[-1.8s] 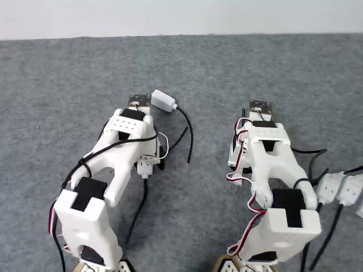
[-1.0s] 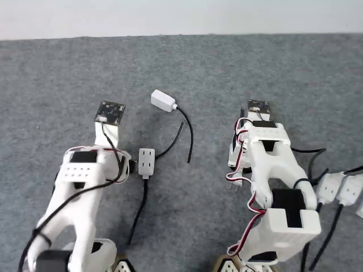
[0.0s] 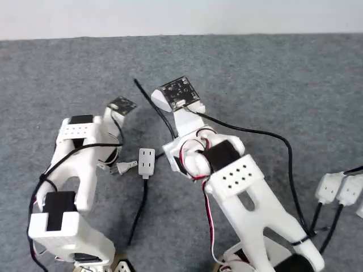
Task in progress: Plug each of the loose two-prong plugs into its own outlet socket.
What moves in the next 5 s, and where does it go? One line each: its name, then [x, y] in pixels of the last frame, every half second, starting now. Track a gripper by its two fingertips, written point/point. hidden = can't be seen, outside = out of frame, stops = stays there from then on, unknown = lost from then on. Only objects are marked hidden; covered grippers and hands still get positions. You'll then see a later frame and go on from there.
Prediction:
white outlet socket with black cord: [144, 177] [144, 177] [144, 177] [144, 177] [144, 177] [144, 177] [147, 179] [147, 181] [147, 181] [152, 180] [210, 173]
white two-prong plug with black cord: [169, 130] [159, 135] [156, 139] [153, 138] [154, 140] [155, 142] [153, 151] [144, 154] [139, 156] [136, 154] [192, 136]
left gripper: [106, 169]/[114, 174] [107, 181]/[114, 190] [101, 176]/[112, 182] [90, 172]/[103, 176] [90, 172]/[103, 176] [90, 172]/[103, 176] [90, 172]/[103, 176] [78, 170]/[92, 170] [63, 169]/[77, 165] stops
right gripper: [178, 161]/[188, 155] [163, 168]/[173, 162] [157, 165]/[167, 159] [152, 160]/[162, 156] [152, 160]/[162, 155] [152, 161]/[162, 156] [150, 165]/[160, 160] [142, 169]/[155, 163] [138, 171]/[153, 164] [140, 170]/[155, 163] [198, 159]/[214, 155]

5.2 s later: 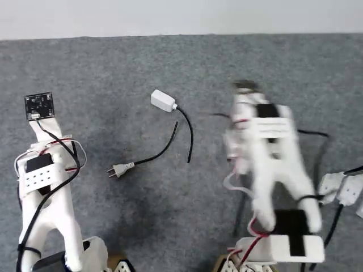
white outlet socket with black cord: [246, 168] hidden hidden [286, 178] stops
white two-prong plug with black cord: [231, 124] [303, 148] hidden [261, 146] stops
white outlet socket with black cord: [172, 110] [172, 110] [172, 110] [172, 110] [172, 110] [172, 110] [173, 123] [168, 149] [166, 162] stops
white two-prong plug with black cord: [142, 159] [142, 159] [142, 159] [142, 159] [142, 159] [142, 159] [142, 159] [142, 165] [143, 171] stops
right gripper: [236, 152]/[252, 151] [294, 162]/[311, 164] [281, 160]/[300, 160] [217, 131]/[233, 121] [202, 130]/[216, 120] [188, 129]/[200, 118] [181, 135]/[190, 128] [176, 161]/[184, 156] [173, 175]/[184, 169] [163, 175]/[175, 168] [149, 177]/[158, 170]

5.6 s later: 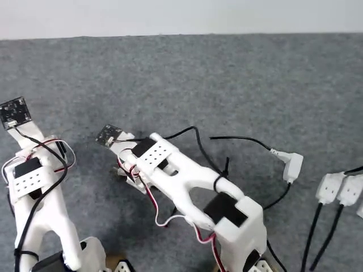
white two-prong plug with black cord: [143, 173] [204, 177] [240, 195] [240, 194] [239, 194] [237, 195] [234, 198] stops
left gripper: [49, 169]/[66, 159] [49, 169]/[66, 159] [50, 169]/[67, 159] [53, 168]/[70, 159] [56, 168]/[74, 159] [58, 168]/[75, 159] [59, 167]/[76, 159] stops
right gripper: [132, 179]/[138, 171] [193, 172]/[200, 166] [223, 176]/[238, 168] [229, 184]/[246, 180] [234, 190]/[252, 188] [246, 203]/[260, 197] [257, 221]/[266, 212] [260, 228]/[267, 220] [260, 228]/[266, 221] stops

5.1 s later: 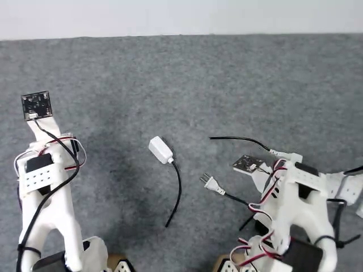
white two-prong plug with black cord: [231, 198] [230, 199] [234, 178] [213, 155] [206, 140] [206, 140] [206, 140] [206, 142] stops
left gripper: [61, 167]/[78, 159] [61, 167]/[78, 159] [61, 167]/[78, 159] [61, 167]/[78, 159] [61, 167]/[78, 159] [61, 167]/[78, 159] [61, 167]/[78, 159] [61, 167]/[79, 159] [63, 167]/[80, 160] [87, 172]/[104, 177] [94, 173]/[110, 181]
right gripper: [258, 228]/[264, 221] [256, 227]/[262, 221] [270, 184]/[276, 177] [241, 142]/[247, 136] [221, 118]/[231, 112] [214, 112]/[231, 110] [201, 145]/[216, 142] [194, 160]/[209, 157] [198, 162]/[212, 158] [201, 159]/[214, 157] [199, 153]/[212, 152]

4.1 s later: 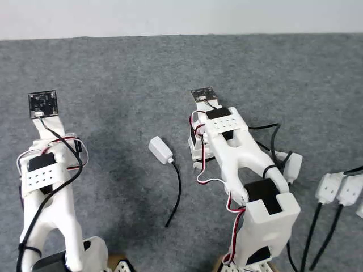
white outlet socket with black cord: [166, 162] [166, 162] [166, 162] [166, 162] [166, 162] [166, 162] [166, 162] [166, 162] [172, 156] stops
white two-prong plug with black cord: [206, 144] [206, 144] [206, 143] [206, 143] [205, 143] [205, 143] [205, 142] [205, 142] [205, 142] [206, 140] [202, 132]
left gripper: [63, 167]/[81, 160] [94, 173]/[110, 181] [94, 173]/[110, 181] [94, 173]/[110, 181] [102, 172]/[120, 179] [113, 172]/[132, 176] [125, 170]/[145, 171] [143, 160]/[164, 154] [157, 149]/[173, 143] [156, 148]/[172, 143] [135, 156]/[153, 155]
right gripper: [199, 162]/[213, 158] [201, 159]/[214, 157] [199, 152]/[211, 151] [194, 156]/[209, 155] [194, 157]/[208, 155] [195, 156]/[208, 154] [195, 155]/[208, 153] [196, 155]/[208, 153] [196, 155]/[208, 152] [197, 153]/[209, 150] [196, 146]/[208, 143]

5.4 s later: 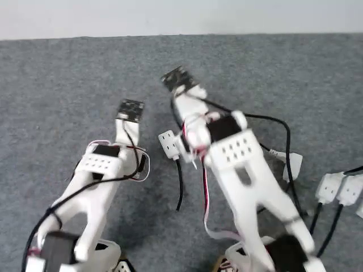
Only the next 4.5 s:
white two-prong plug with black cord: [183, 134] [175, 137] hidden [170, 127] [166, 125] [167, 121] [169, 118] [170, 118] [173, 119] [175, 117]
left gripper: [126, 163]/[142, 166] [130, 165]/[143, 176] [126, 187]/[137, 199] [114, 182]/[127, 193] [112, 181]/[125, 192] [112, 181]/[125, 192] [112, 181]/[125, 192] [112, 181]/[125, 192] [109, 181]/[123, 190] [98, 176]/[114, 180]
right gripper: [183, 152]/[193, 146] [180, 164]/[189, 156] [178, 159]/[187, 151] [169, 150]/[177, 142] [165, 147]/[173, 138] [165, 144]/[173, 135] [167, 142]/[175, 133] [166, 142]/[174, 133] [166, 143]/[175, 135] [163, 151]/[177, 141]

